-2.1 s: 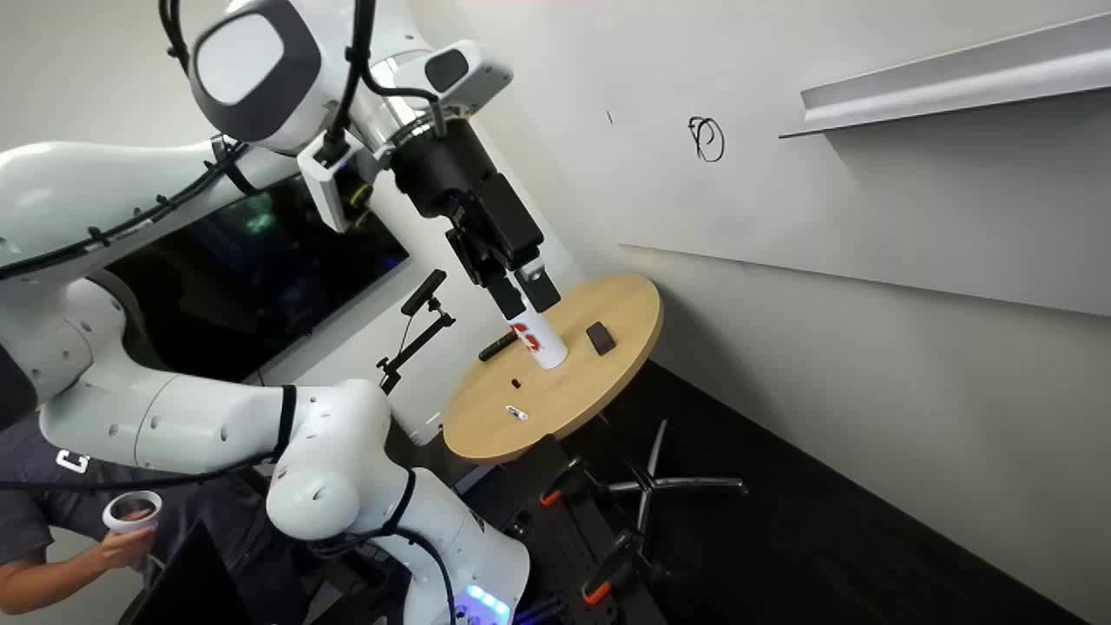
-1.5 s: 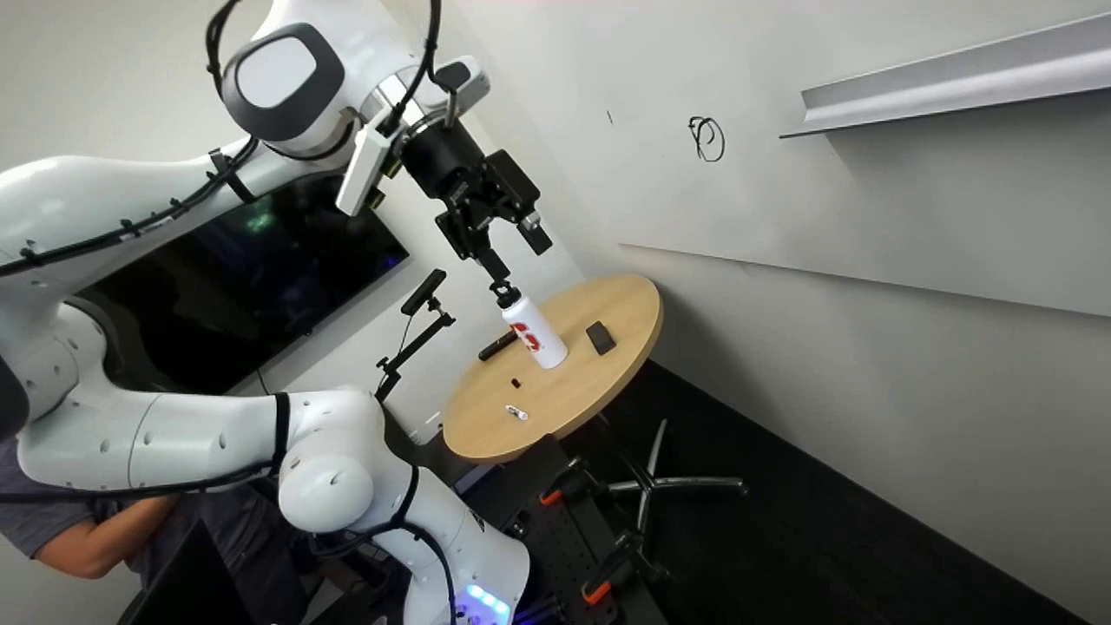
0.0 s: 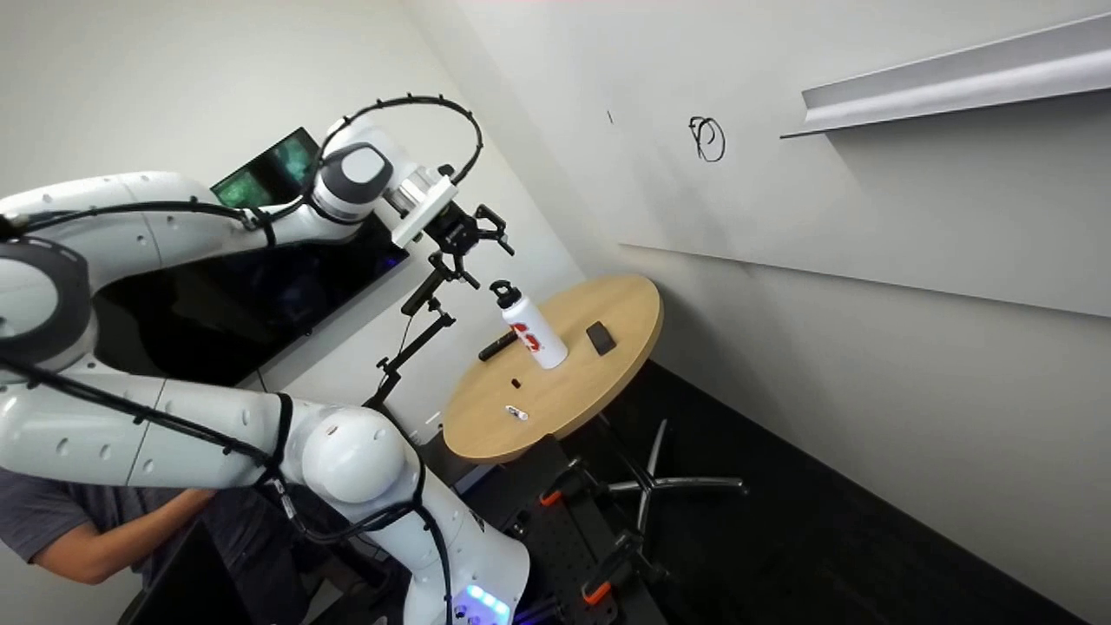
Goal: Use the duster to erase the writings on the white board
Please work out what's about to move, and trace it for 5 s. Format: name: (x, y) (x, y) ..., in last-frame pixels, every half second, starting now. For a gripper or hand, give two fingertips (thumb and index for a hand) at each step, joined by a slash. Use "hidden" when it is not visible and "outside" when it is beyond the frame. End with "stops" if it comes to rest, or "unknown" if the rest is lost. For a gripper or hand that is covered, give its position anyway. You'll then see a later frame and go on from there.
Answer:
white VR controller: hidden hidden (155, 498) (167, 501) (187, 507) (207, 512) (217, 519) (223, 526) stops
human hand on the left: (219, 474)/(234, 479) (191, 485)/(209, 487) (164, 496)/(184, 495) (163, 504)/(185, 503) (180, 510)/(204, 510) (197, 517)/(223, 517) (206, 525)/(231, 526) (211, 533)/(235, 536) (215, 538)/(240, 543) stops
gripper: (512, 255)/(481, 285) (525, 288)/(497, 313) (527, 286)/(499, 310) (551, 297)/(525, 322) (570, 302)/(545, 325) (582, 303)/(557, 324) (592, 310)/(566, 329) (600, 314)/(574, 333) (605, 321)/(578, 338) (610, 324)/(583, 341) (612, 327)/(584, 344)

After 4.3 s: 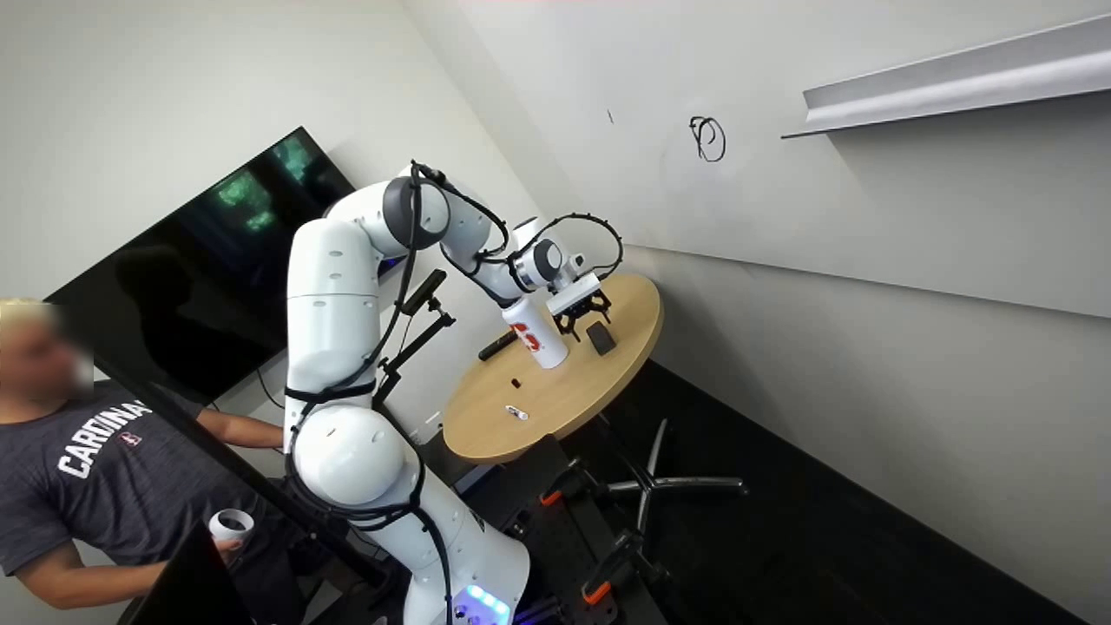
black duster: (601, 339) (601, 339) (601, 339) (600, 338) (595, 326) (591, 317) (587, 307) (607, 267) (627, 240) (628, 227) (634, 196)
white VR controller: (229, 533) (229, 533) (228, 533) (220, 533) (104, 536) (130, 510) (156, 483) (52, 529) (17, 556) (117, 486) (105, 508)
human hand on the left: (217, 540)/(241, 545) (217, 540)/(241, 545) (217, 540)/(241, 545) (210, 540)/(233, 545) (97, 543)/(113, 547) (128, 514)/(148, 513) (160, 484)/(182, 479) (48, 535)/(77, 537) (16, 566)/(40, 566) (115, 481)/(138, 476) (92, 506)/(119, 509)
human hand on the right: (302, 437)/(312, 451) (302, 437)/(312, 451) (302, 437)/(312, 451) (302, 437)/(312, 451) (302, 437)/(312, 451) (297, 448)/(307, 463) (292, 458)/(302, 474) outside outside outside outside
gripper: (608, 322)/(580, 339) (611, 326)/(584, 343) (611, 329)/(587, 344) (608, 333)/(593, 342) (603, 321)/(588, 331) (595, 298)/(580, 310) (593, 300)/(578, 312) (613, 262)/(598, 273) (632, 240)/(616, 247) (631, 229)/(617, 232) (634, 203)/(619, 201)

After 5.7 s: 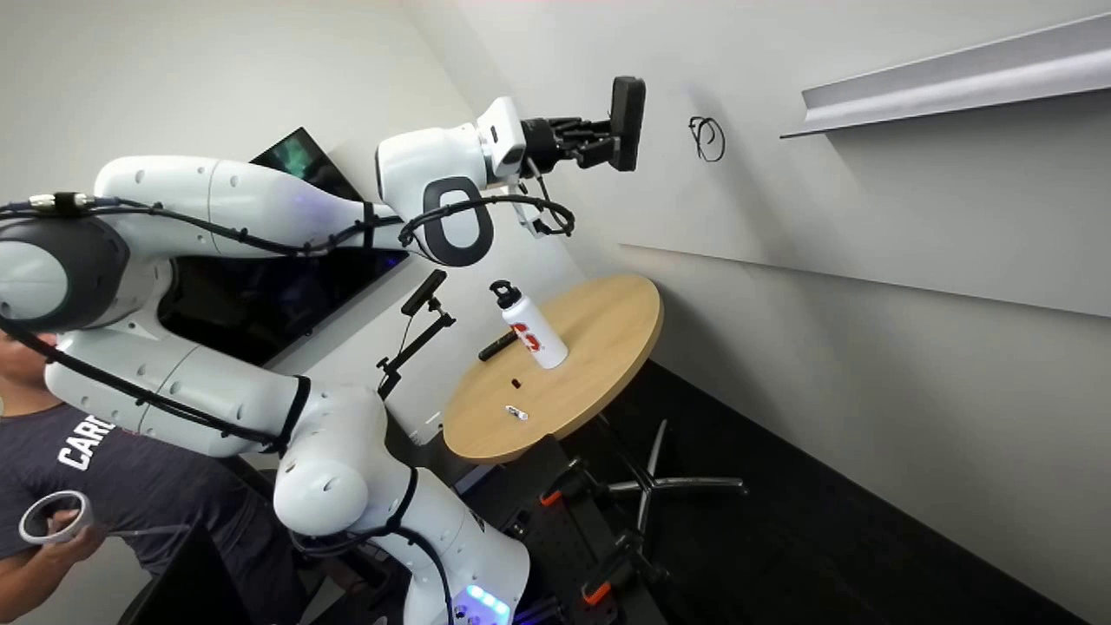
black duster: (627, 123) (622, 96) (595, 105) (601, 129) (621, 156) (630, 168) (633, 171) (641, 154) (639, 130) (633, 98) (633, 84)
white VR controller: (59, 524) (66, 534) (69, 522) (80, 541) (93, 572) (110, 565) (129, 531) (145, 530) (153, 530) (168, 543) (193, 553)
human hand on the left: (59, 516)/(90, 526) (66, 532)/(102, 538) (61, 526)/(91, 524) (77, 540)/(106, 537) (103, 563)/(132, 561) (117, 556)/(144, 555) (124, 526)/(147, 528) (145, 524)/(169, 533) (146, 538)/(164, 550) (160, 553)/(175, 563) (183, 560)/(200, 569)
gripper: (630, 136)/(614, 127) (629, 111)/(614, 102) (599, 118)/(584, 102) (589, 135)/(576, 115) (618, 173)/(610, 146) (619, 186)/(616, 156) (624, 187)/(624, 157) (633, 172)/(639, 142) (628, 138)/(636, 107) (622, 109)/(628, 76) (628, 101)/(634, 68)

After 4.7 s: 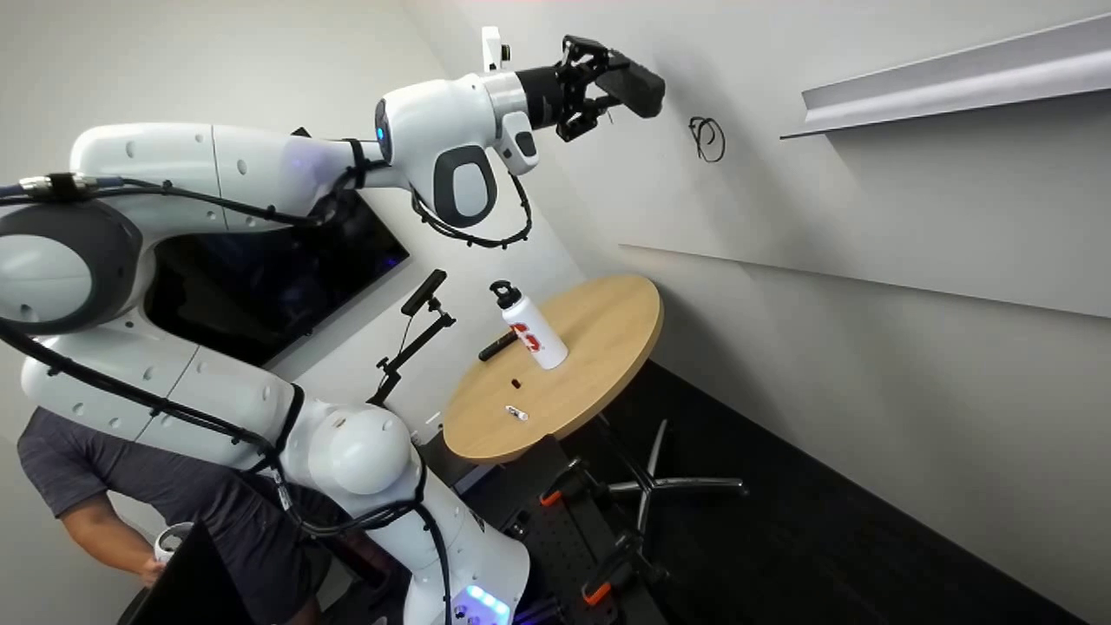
black duster: (630, 85) (634, 84) (645, 89) (654, 87) (660, 86) (671, 95) (681, 104) (692, 131) (703, 166) (719, 161) (700, 118)
white VR controller: (175, 549) (203, 556) (217, 567) (186, 522) (175, 490) (201, 504) (227, 517) (249, 518) (215, 525) (177, 518) (161, 479)
human hand on the left: (167, 557)/(182, 566) (192, 561)/(208, 571) (205, 565)/(222, 576) (180, 523)/(200, 527) (173, 496)/(194, 496) (199, 511)/(220, 513) (224, 526)/(245, 529) (244, 523)/(261, 528) (207, 534)/(228, 540) (170, 529)/(194, 532) (157, 486)/(181, 487)
gripper: (620, 97)/(625, 63) (627, 100)/(634, 67) (632, 99)/(641, 70) (647, 92)/(658, 65) (640, 90)/(650, 62) (652, 93)/(663, 65) (667, 108)/(679, 81) (676, 138)/(690, 114) (684, 188)/(699, 169) (701, 176)/(718, 157) (696, 106)/(713, 82)

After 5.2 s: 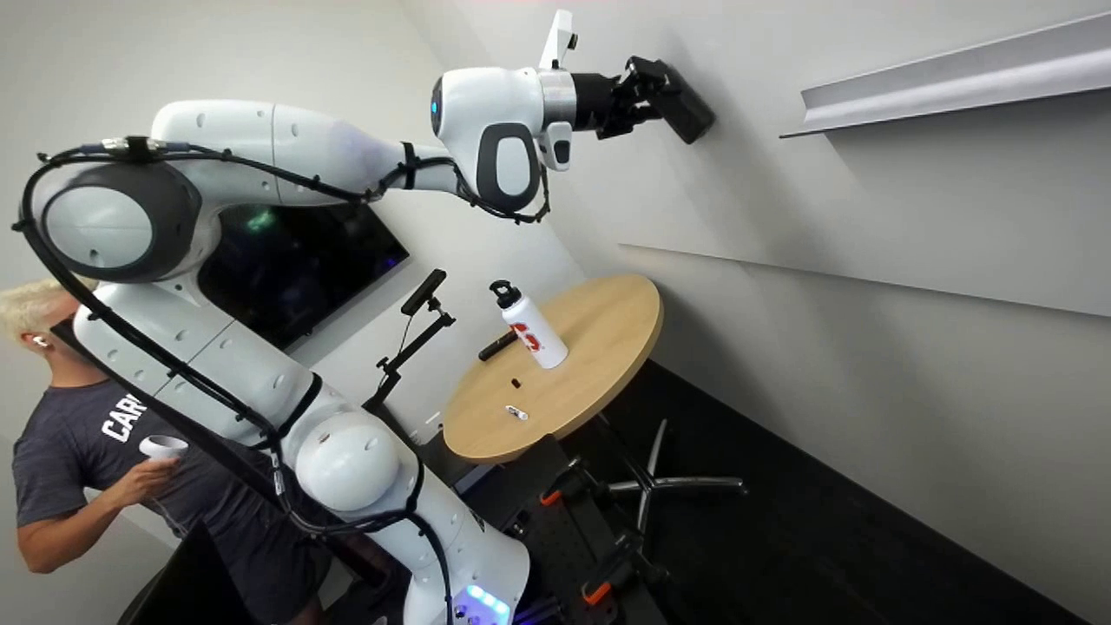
black duster: (679, 102) (607, 172) (572, 193) (553, 237) (550, 264) (558, 266) (570, 296) (583, 321) (599, 334) stops
white VR controller: (161, 458) hidden (80, 527) (181, 466) (210, 467) (166, 514) (206, 520) (216, 533) (200, 534) (141, 524) (103, 519)
human hand on the left: (160, 462)/(181, 464) (153, 447)/(174, 449) (73, 525)/(95, 530) (179, 466)/(198, 471) (207, 465)/(226, 472) (154, 519)/(169, 528) (190, 524)/(202, 535) (199, 538)/(211, 550) (182, 539)/(194, 551) (124, 529)/(136, 543) (83, 520)/(100, 538)
gripper: (661, 111)/(677, 88) (591, 177)/(608, 157) (564, 192)/(581, 174) (546, 236)/(562, 220) (541, 268)/(556, 254) (550, 269)/(565, 256) (562, 300)/(578, 289) (573, 323)/(589, 315) (589, 333)/(606, 326) (580, 323)/(609, 309) (580, 293)/(608, 273)

